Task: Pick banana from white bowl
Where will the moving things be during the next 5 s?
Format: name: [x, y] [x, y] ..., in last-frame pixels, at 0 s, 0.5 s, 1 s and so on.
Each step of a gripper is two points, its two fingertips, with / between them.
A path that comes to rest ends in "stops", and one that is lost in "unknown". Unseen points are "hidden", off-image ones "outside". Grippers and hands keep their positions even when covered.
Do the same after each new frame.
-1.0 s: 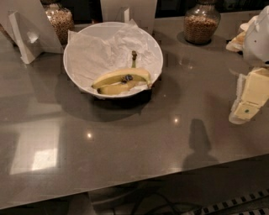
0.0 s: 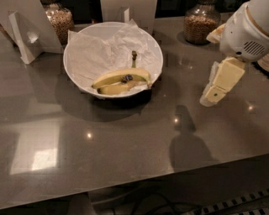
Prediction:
robot gripper: [206, 103]/[208, 39] [175, 88]/[181, 28] [148, 81]/[155, 24] [138, 77]/[143, 31] [128, 74]/[132, 38] [121, 71]/[124, 44] [121, 71]/[122, 50] [121, 77]/[122, 54] [122, 80]/[123, 59] [128, 83]/[129, 64] [132, 84]/[134, 67]

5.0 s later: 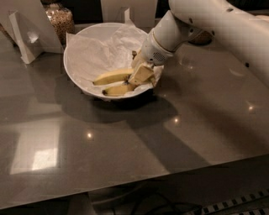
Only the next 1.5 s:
long yellow banana: [125, 75] [126, 76] [124, 75] [121, 70]
robot gripper: [132, 84]/[134, 67] [132, 82]/[132, 68] [129, 80]/[129, 67] [127, 75]/[127, 61]

